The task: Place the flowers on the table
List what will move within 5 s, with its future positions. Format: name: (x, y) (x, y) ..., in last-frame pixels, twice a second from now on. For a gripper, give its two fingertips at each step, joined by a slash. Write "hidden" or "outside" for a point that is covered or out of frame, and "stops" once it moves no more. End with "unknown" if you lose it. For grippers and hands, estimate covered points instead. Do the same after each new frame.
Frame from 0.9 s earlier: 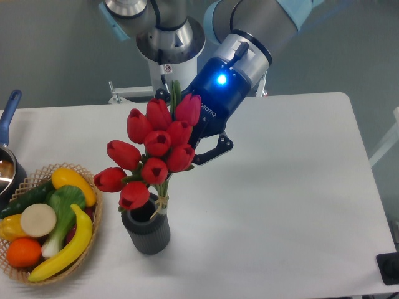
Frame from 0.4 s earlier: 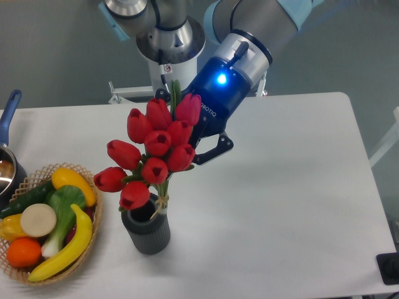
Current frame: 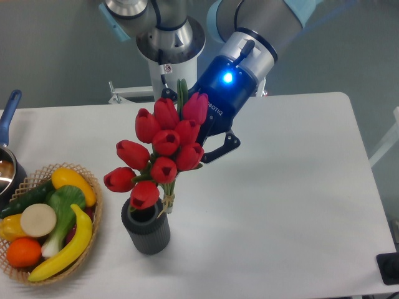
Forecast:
red tulip bouquet: (161, 150) (201, 153) (223, 157) (236, 161) (246, 165) (243, 168) (241, 178) (239, 186) (257, 192) (277, 191) (277, 191)
gripper: (174, 176)/(153, 161) (199, 183)/(178, 171) (257, 169)/(235, 163) (266, 166)/(248, 162) (260, 156)/(244, 152) (254, 155)/(238, 152) (252, 164)/(238, 161) (250, 171)/(236, 168) (257, 179)/(233, 172) (272, 180)/(238, 172) (297, 180)/(263, 167)

